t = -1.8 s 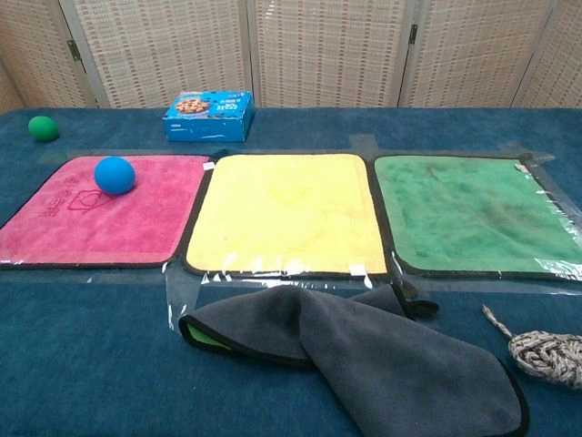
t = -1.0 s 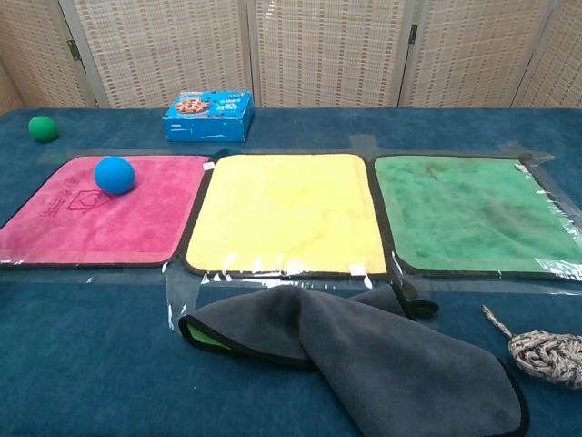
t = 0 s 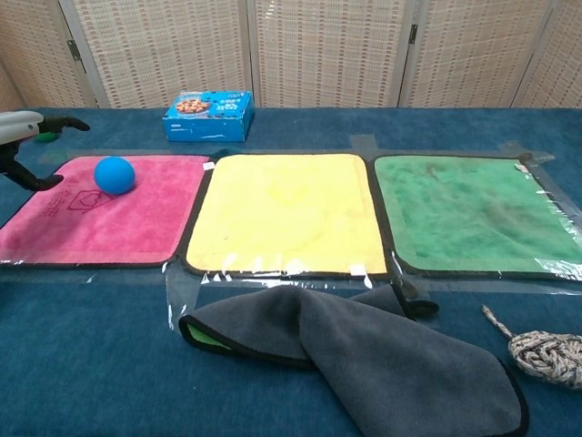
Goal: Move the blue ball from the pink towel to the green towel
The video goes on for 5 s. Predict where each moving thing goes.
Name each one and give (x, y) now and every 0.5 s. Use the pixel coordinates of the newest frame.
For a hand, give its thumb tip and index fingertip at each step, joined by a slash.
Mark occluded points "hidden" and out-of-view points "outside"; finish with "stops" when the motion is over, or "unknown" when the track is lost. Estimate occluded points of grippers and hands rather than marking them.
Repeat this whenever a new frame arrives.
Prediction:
blue ball: (115, 176) (115, 176) (115, 176) (129, 175) (152, 178) (166, 180) (166, 180) (181, 181) (232, 198) (261, 209) (260, 210)
left robot hand: (62, 178)/(88, 128) (69, 176)/(97, 122) (79, 178)/(110, 127) (107, 174)/(138, 125) (144, 164)/(178, 108) (149, 162)/(184, 105) (125, 177)/(157, 125) (161, 172)/(195, 123) (184, 183)/(219, 127) (200, 199)/(238, 139) (170, 188)/(205, 123)

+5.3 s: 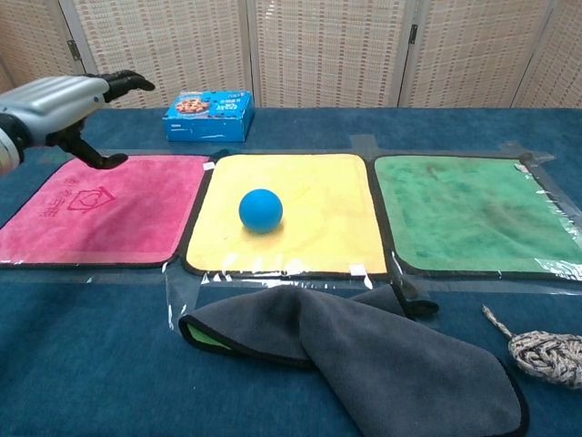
blue ball: (260, 210) (260, 210) (260, 210) (260, 210) (260, 210) (262, 210) (295, 203) (341, 200) (388, 199) (408, 205) (420, 218)
left robot hand: (125, 157)/(153, 87) (63, 135)/(85, 57) (26, 133)/(47, 51) (10, 138)/(29, 57) (2, 144)/(17, 64) (0, 148)/(6, 68) (0, 146)/(7, 64) (1, 144)/(13, 62) (2, 141)/(20, 59) (0, 142)/(17, 60) (3, 147)/(20, 66)
right robot hand: outside (489, 189)/(397, 125) (352, 208)/(273, 184) (307, 221)/(244, 211) (281, 226)/(236, 224) (276, 228)/(252, 233) (306, 219)/(296, 225) (348, 209)/(339, 215) (387, 197)/(376, 204) (383, 197)/(346, 198) (416, 218)/(380, 219)

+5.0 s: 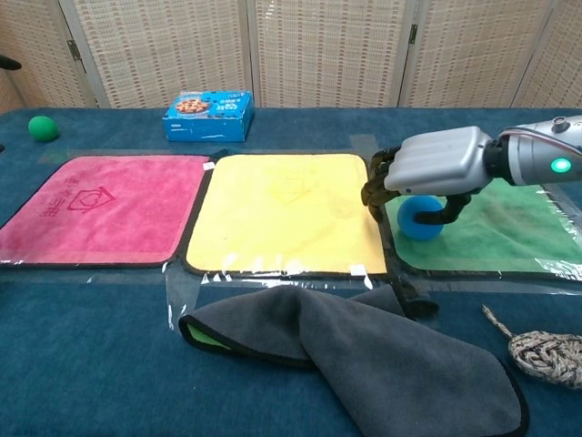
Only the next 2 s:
blue ball: (420, 218) (434, 215) (460, 209) (470, 208) (470, 208)
left robot hand: (3, 147)/(20, 66) (13, 147)/(30, 67) (16, 146)/(33, 65) (18, 146)/(35, 65) outside
right robot hand: (416, 218)/(380, 219) (461, 222)/(426, 225) (497, 209)/(460, 212) (510, 198)/(473, 199) outside

